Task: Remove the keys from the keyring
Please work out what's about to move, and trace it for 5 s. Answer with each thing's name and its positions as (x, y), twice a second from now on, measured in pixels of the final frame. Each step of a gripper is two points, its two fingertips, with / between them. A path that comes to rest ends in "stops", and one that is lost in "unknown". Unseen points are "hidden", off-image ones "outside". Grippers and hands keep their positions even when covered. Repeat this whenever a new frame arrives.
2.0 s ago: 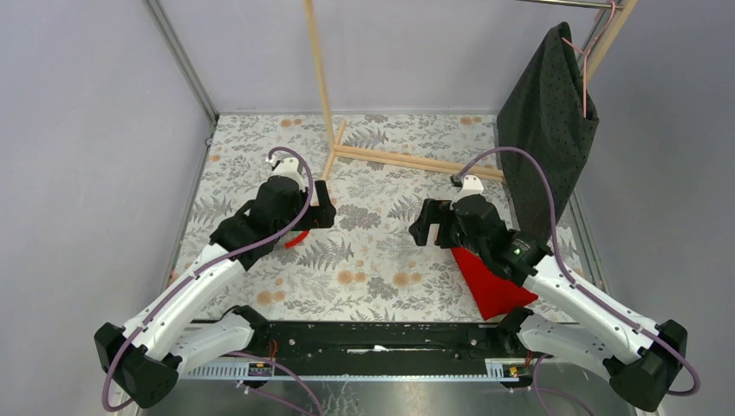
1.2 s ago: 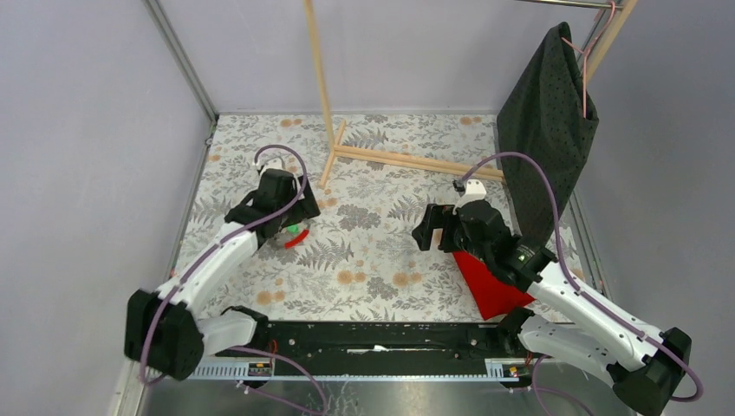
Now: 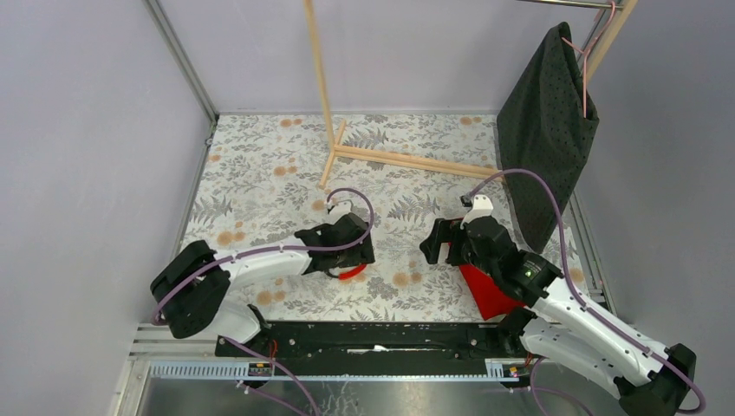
large metal keyring with red grip: (348, 263) hidden (354, 270) (354, 271) (355, 270) (355, 270) (354, 271) (357, 274) (365, 257) (372, 224) (370, 220)
green-tagged key: hidden hidden hidden hidden hidden hidden hidden hidden (363, 264) (368, 227) (369, 222)
robot's left gripper: (348, 259)/(372, 256) (349, 268)/(368, 273) (367, 265)/(371, 266) (370, 267)/(373, 268) (371, 267)/(374, 268) (373, 267)/(376, 268) (370, 269)/(373, 270) (363, 268)/(374, 272) (350, 252)/(368, 245) (351, 244)/(358, 228) (361, 235)/(364, 218)
robot's right gripper: (421, 245)/(451, 242) (425, 245)/(455, 242) (424, 250)/(453, 249) (398, 247)/(422, 253) (380, 252)/(399, 260) (369, 254)/(382, 262) (363, 255)/(372, 261) (365, 259)/(365, 259) (380, 242)/(380, 242) (390, 214)/(390, 214) (387, 211)/(387, 211)

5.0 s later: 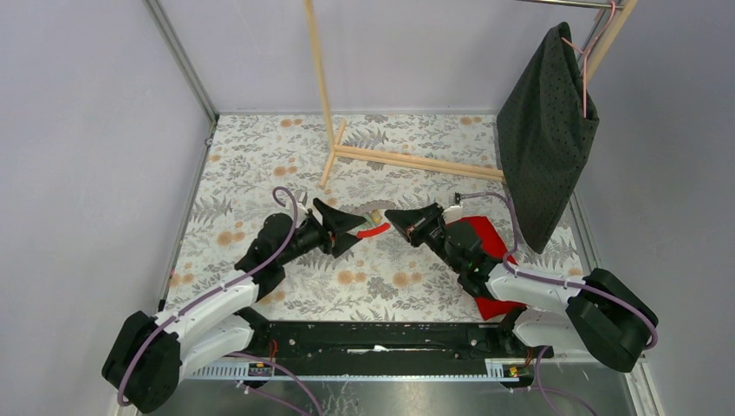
large metal keyring with red grip: (370, 219) (367, 221) (369, 235) (369, 281) (377, 301) (381, 305) (382, 294) (383, 273) (384, 265) (386, 261) (388, 257)
green-tagged key: (369, 222) (361, 217) hidden hidden hidden hidden hidden hidden hidden hidden (420, 264)
robot's left gripper: (361, 234)/(364, 218) (365, 222)/(365, 222) (365, 239)/(365, 239) (365, 289)/(365, 289) (374, 304)/(374, 304) (378, 305)/(378, 305) (377, 297)/(383, 298) (379, 287)/(382, 284) (378, 267)/(380, 265) (383, 261)/(383, 261) (384, 260)/(384, 260)
robot's right gripper: (386, 211)/(386, 211) (383, 214)/(383, 214) (404, 252)/(413, 257) (400, 295)/(413, 282) (388, 307)/(392, 295) (385, 306)/(386, 303) (386, 300)/(386, 300) (385, 272)/(385, 272) (387, 265)/(387, 265) (389, 257)/(397, 256) (418, 259)/(424, 247)

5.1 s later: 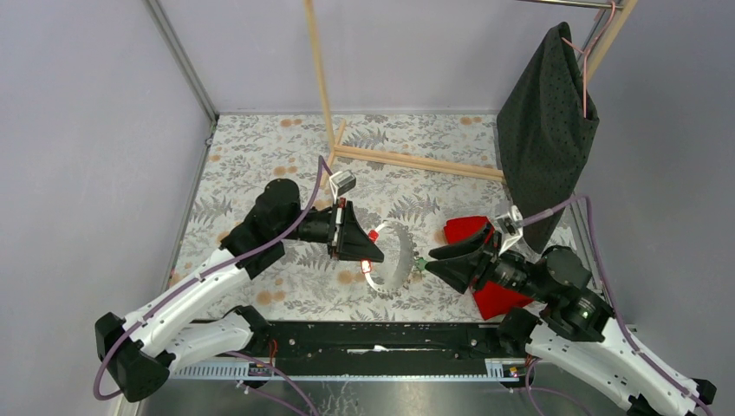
large metal keyring with red grip: (388, 256) (394, 245) (398, 242) (401, 242) (402, 244) (402, 244) (403, 244) (403, 244) (403, 244) (398, 248) (391, 253)
yellow-tagged key: hidden hidden (425, 267) hidden hidden hidden hidden hidden hidden hidden (427, 290)
robot's left gripper: (385, 256)/(385, 256) (389, 243)/(389, 243) (396, 241)/(396, 241) (397, 241)/(397, 241) (397, 243)/(397, 243) (398, 242)/(398, 242) (399, 242)/(399, 242) (399, 242)/(399, 242) (400, 241)/(400, 241) (396, 249)/(396, 249) (387, 255)/(387, 255)
robot's right gripper: (424, 263)/(428, 251) (436, 271)/(437, 259) (428, 274)/(430, 258) (425, 271)/(427, 254) (425, 271)/(426, 254) (420, 273)/(422, 257) (418, 271)/(419, 257) (415, 267)/(417, 257) (414, 264)/(415, 260) (416, 269)/(416, 268) (418, 279)/(418, 279)

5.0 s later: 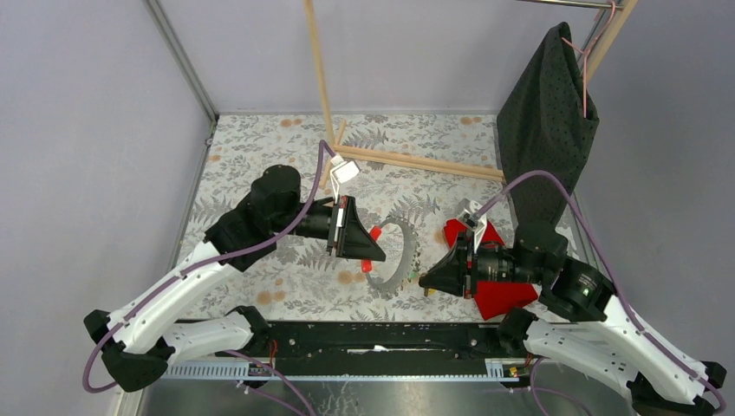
large metal keyring with red grip: (390, 254) (385, 255) (381, 257) (379, 259) (378, 262) (378, 271) (377, 284) (375, 290) stops
green-tagged key: (413, 272) (410, 269) (405, 270) (401, 274) (398, 279) (398, 285) (394, 285) (385, 279) (384, 275) (382, 275) hidden
yellow-tagged key: (427, 290) (421, 292) (416, 291) (416, 291) (416, 291) (417, 296) (416, 306) (411, 312) (407, 311) stops
robot's left gripper: (387, 256)/(387, 256) (379, 257)/(379, 257) (375, 261)/(375, 261) (375, 262)/(375, 262) (374, 263)/(374, 263) (373, 267)/(373, 267) (373, 292)/(373, 292) stops
robot's right gripper: (418, 280)/(418, 279) (412, 283)/(412, 282) (405, 280)/(405, 280) (406, 282)/(406, 281) (407, 283)/(407, 282) (409, 284)/(409, 284) (410, 302)/(411, 302) (404, 306)/(405, 306) (401, 306)/(401, 305) stops

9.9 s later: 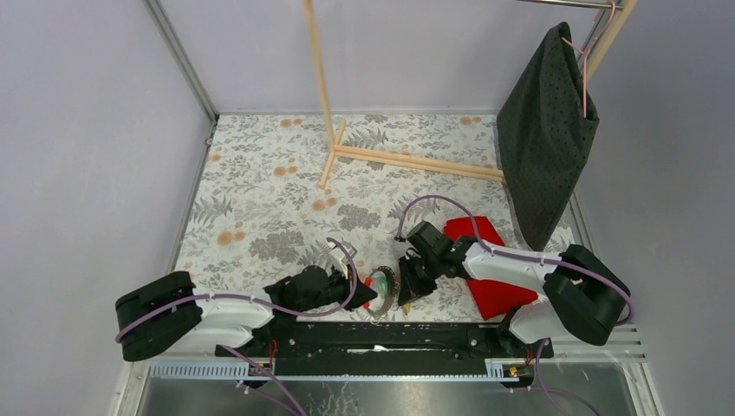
large metal keyring with red grip: (380, 292) (381, 292) (381, 289) (382, 293) (382, 296) (379, 290) (377, 285) (381, 287) (387, 288) (395, 285) (394, 287)
yellow-tagged key: (407, 307) (409, 305) (410, 305) (410, 304) (407, 302) (402, 293) (399, 283) stops
robot's left gripper: (376, 293)/(376, 293) (378, 293)/(378, 293) (377, 290)/(377, 290) (375, 288)/(377, 288) (360, 291)/(368, 292) (366, 284)/(371, 283) (371, 270)/(375, 273) (381, 271)/(385, 276) stops
robot's right gripper: (400, 302)/(401, 302) (403, 300)/(403, 300) (404, 300)/(404, 300) (402, 297)/(403, 297) (399, 302)/(400, 302) (394, 286)/(394, 286) (385, 277)/(385, 277) (389, 281)/(389, 281) (392, 271)/(392, 271) stops

